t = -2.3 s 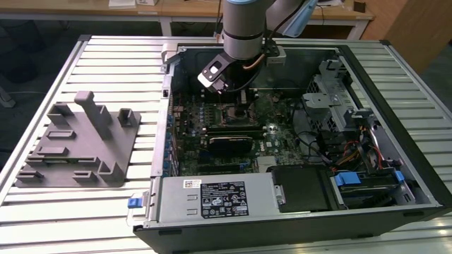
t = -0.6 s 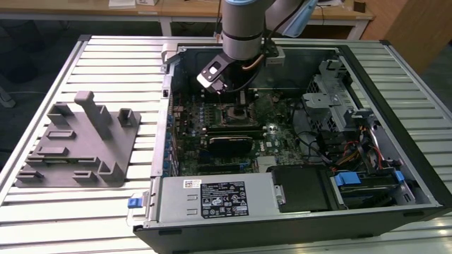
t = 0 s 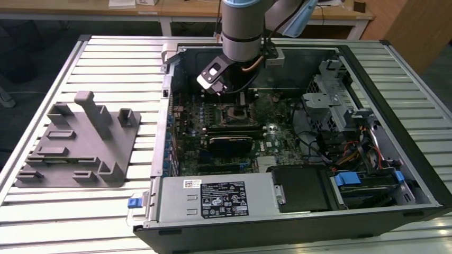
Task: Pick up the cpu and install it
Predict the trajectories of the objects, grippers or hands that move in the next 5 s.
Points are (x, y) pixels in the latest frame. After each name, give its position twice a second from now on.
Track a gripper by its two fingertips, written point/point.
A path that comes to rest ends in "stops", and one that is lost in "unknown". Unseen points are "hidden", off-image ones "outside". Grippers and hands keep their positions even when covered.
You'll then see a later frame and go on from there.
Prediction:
gripper: (238, 113)/(238, 113) (238, 114)/(238, 114) (238, 114)/(238, 113) (238, 112)/(238, 112) (238, 109)/(238, 109) (239, 106)/(239, 105) (240, 102)/(240, 102) stops

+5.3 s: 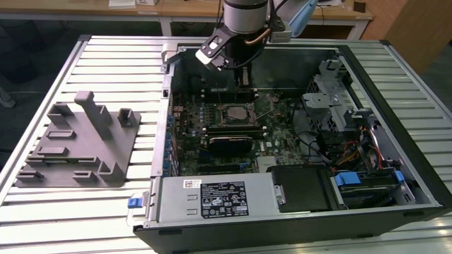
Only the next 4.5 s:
gripper: (240, 97)/(240, 97) (240, 96)/(240, 96) (240, 95)/(240, 95) (241, 95)/(240, 95) (243, 95)/(243, 95) (246, 95)/(246, 95) (249, 95)/(249, 95) (253, 95)/(252, 95) (256, 95)/(256, 95) (259, 95)/(259, 95)

